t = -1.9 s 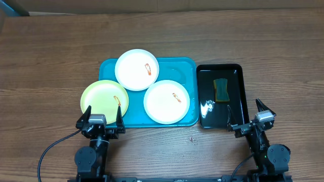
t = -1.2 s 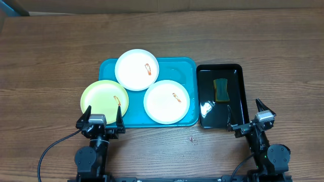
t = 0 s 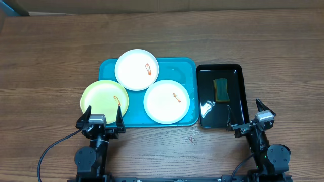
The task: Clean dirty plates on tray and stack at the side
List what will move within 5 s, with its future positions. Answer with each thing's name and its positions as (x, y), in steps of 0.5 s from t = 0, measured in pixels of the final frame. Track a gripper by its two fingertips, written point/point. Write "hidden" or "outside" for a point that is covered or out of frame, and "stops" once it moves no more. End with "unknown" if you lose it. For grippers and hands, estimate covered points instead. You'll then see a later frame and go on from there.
robot's left gripper: (91, 107)/(118, 107) (91, 107)/(118, 107) (92, 105)/(119, 107) (99, 103)/(127, 110) (101, 83)/(129, 88) (118, 93)/(133, 91) (126, 117)/(143, 114) (134, 114)/(148, 112) (133, 111)/(148, 108) (133, 106)/(149, 103) (140, 108)/(148, 106)
robot's right gripper: (229, 106)/(256, 100) (229, 106)/(256, 100) (229, 106)/(256, 100) (222, 111)/(247, 99) (230, 89)/(258, 78) (218, 82)/(243, 82) (217, 79)/(233, 81) (218, 83)/(234, 86) (215, 94)/(232, 97) (213, 99)/(230, 102) (215, 97)/(233, 99)

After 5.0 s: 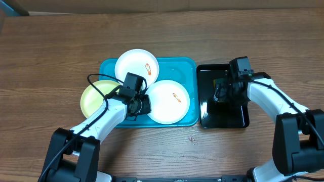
green and yellow sponge: (221, 90) (218, 93) (219, 96) (220, 97) (219, 98) (220, 98) (219, 98) (218, 99) (218, 99) (220, 102) (221, 104)
robot's right gripper: (215, 97)/(233, 99) (216, 101)/(221, 101) (213, 98)/(229, 98) (214, 94)/(228, 95) (211, 96)/(231, 97) (212, 87)/(229, 88) (213, 93)/(231, 94) (214, 98)/(231, 98) (207, 100)/(230, 102) (220, 106)/(220, 106) (217, 103)/(227, 104)

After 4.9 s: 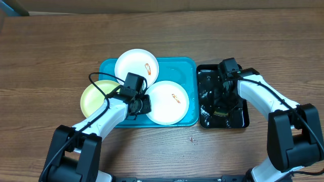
green and yellow sponge: (221, 105) (220, 101) (221, 100) (223, 102) (225, 105) (225, 102) (225, 100) (218, 96) (195, 95) (177, 97) (175, 98)
robot's right gripper: (217, 105)/(227, 106) (220, 99)/(222, 100) (215, 93)/(231, 95) (218, 98)/(229, 99) (225, 105)/(225, 105) (226, 97)/(227, 97) (223, 97)/(223, 97) (221, 90)/(221, 90) (192, 87)/(192, 87) (182, 93)/(182, 93) (180, 95)/(185, 93)

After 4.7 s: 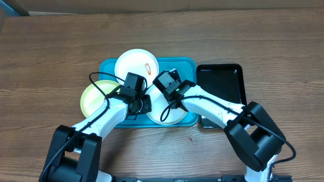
white plate: (166, 103) (166, 103) (166, 103) (166, 103) (166, 103) (166, 103) (167, 103) (167, 103) (167, 103) (166, 99) (172, 82)
green and yellow sponge: (175, 98) (175, 98) (176, 99) (176, 100) (175, 102) (189, 100) (213, 95) (225, 98) (225, 101) stops
robot's left gripper: (144, 106)/(145, 106) (144, 107)/(145, 106) (145, 106)/(145, 106) (145, 106)/(145, 106) (145, 106)/(145, 106) (145, 106)/(145, 106) (144, 107)/(145, 106) (142, 107)/(148, 106) (141, 108)/(148, 107) (144, 106)/(144, 106) (143, 81)/(143, 81)
robot's right gripper: (180, 95)/(185, 93) (181, 95)/(184, 93) (180, 97)/(180, 97) (179, 98)/(179, 98) (176, 98)/(176, 98) (165, 100)/(165, 100) (206, 90)/(206, 90) (222, 98)/(227, 99) (229, 67)/(251, 74) (249, 66)/(272, 77) (249, 66)/(272, 77)

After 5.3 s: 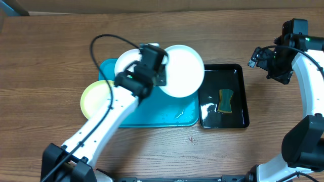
white plate: (179, 71) (209, 77) (220, 71) (219, 68) (199, 72) (128, 66) (72, 65) (53, 75) (63, 77) (65, 82) (65, 82)
robot's left gripper: (155, 71)/(155, 71) (183, 76)/(183, 76) (201, 72)/(201, 72) (201, 68)/(201, 68) (180, 69)/(180, 69) (118, 64)/(118, 64) (41, 89)/(41, 89) (35, 93)/(35, 93) (47, 93)/(47, 93) (48, 100)/(57, 87) (65, 75)/(76, 64)

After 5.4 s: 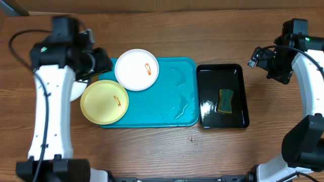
white plate: (137, 70) (137, 70) (137, 70) (137, 70) (139, 68) (141, 66) (143, 64) stops
yellow-green plate: (104, 102) (104, 102) (104, 102) (105, 102) (111, 101) (135, 99) (159, 97) (166, 99) (171, 101) stops
robot's left gripper: (99, 71)/(112, 66) (91, 99)/(102, 96) (76, 115)/(83, 111) (81, 113)/(86, 109) (90, 114)/(90, 114) (104, 117)/(104, 117) (136, 102)/(136, 102) (144, 98)/(148, 98) (140, 96)/(149, 95) (142, 96)/(149, 95) (145, 97)/(150, 97)
robot's right gripper: (249, 65)/(272, 77) (249, 65)/(272, 77) (249, 65)/(272, 77) (249, 65)/(272, 77) (249, 65)/(272, 77) (249, 65)/(272, 77) (249, 65)/(273, 77) (249, 65)/(273, 77) (249, 65)/(272, 77) (250, 62)/(273, 73) (245, 72)/(256, 78)

